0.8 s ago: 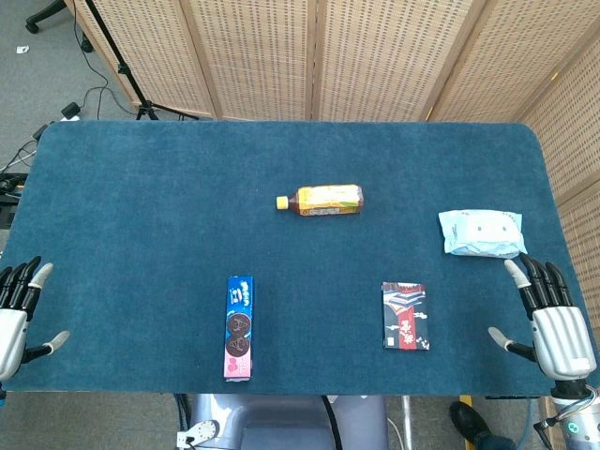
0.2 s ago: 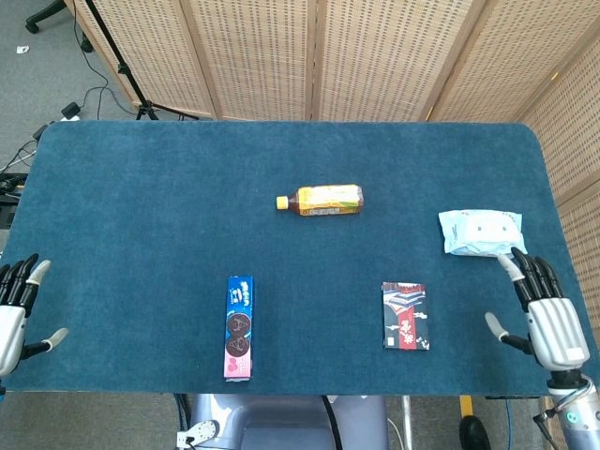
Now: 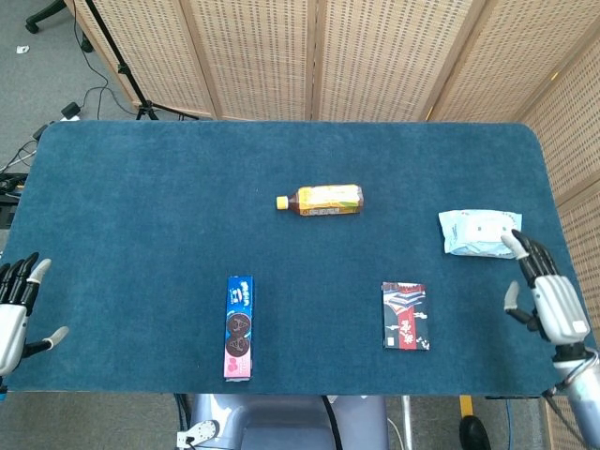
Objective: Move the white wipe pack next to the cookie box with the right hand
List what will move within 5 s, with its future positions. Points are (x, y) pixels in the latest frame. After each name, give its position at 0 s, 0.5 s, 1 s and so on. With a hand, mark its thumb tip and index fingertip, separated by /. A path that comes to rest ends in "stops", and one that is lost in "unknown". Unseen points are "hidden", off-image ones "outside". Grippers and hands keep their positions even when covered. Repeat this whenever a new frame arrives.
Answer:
white wipe pack: (482, 233) (482, 233) (482, 233) (472, 236) (437, 244) (397, 253) (365, 265) (340, 283) (328, 300) (323, 320) (321, 328)
right robot hand: (515, 282)/(502, 235) (554, 230)/(536, 192) (543, 234)/(529, 205) (522, 234)/(502, 213) (485, 239)/(458, 221) (444, 240)/(417, 223) (406, 240)/(380, 223) (372, 249)/(344, 233) (351, 265)/(321, 253) (336, 285)/(304, 275) (331, 296)/(308, 250)

